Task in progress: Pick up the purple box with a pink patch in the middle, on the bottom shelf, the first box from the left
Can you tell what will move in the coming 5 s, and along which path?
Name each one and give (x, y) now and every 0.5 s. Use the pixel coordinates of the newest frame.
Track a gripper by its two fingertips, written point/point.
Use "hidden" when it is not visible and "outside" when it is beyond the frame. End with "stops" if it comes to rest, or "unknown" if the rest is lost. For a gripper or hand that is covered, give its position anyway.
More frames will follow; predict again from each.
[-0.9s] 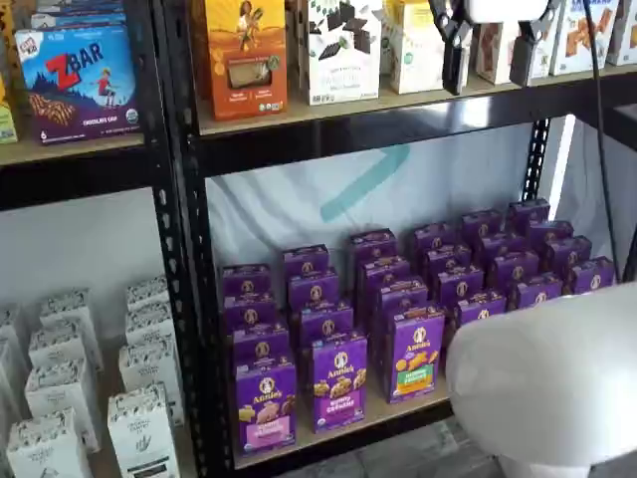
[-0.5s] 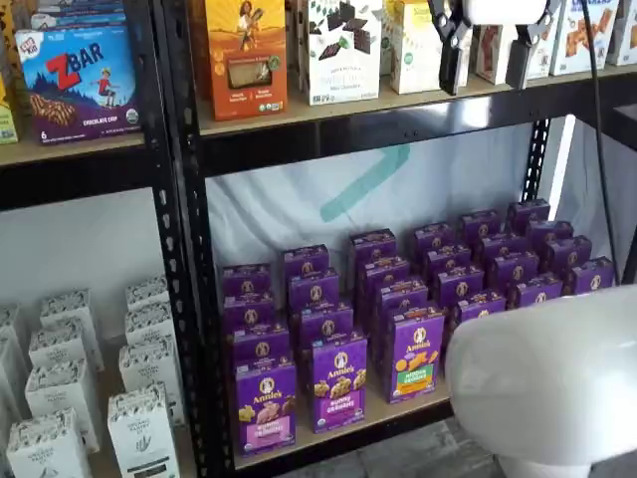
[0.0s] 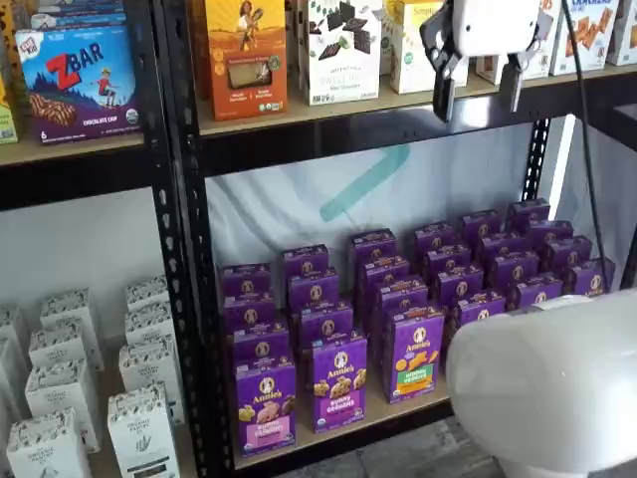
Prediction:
white gripper with black fingers: (444, 122)/(510, 113) (428, 162)/(491, 153) (407, 215)/(466, 207) (397, 256)/(454, 246) (381, 295)/(435, 286) (368, 337)/(421, 328) (356, 367)/(408, 357) (341, 387)/(391, 378) (324, 395)/(373, 386) (311, 391)/(358, 382) (299, 381)/(343, 372)

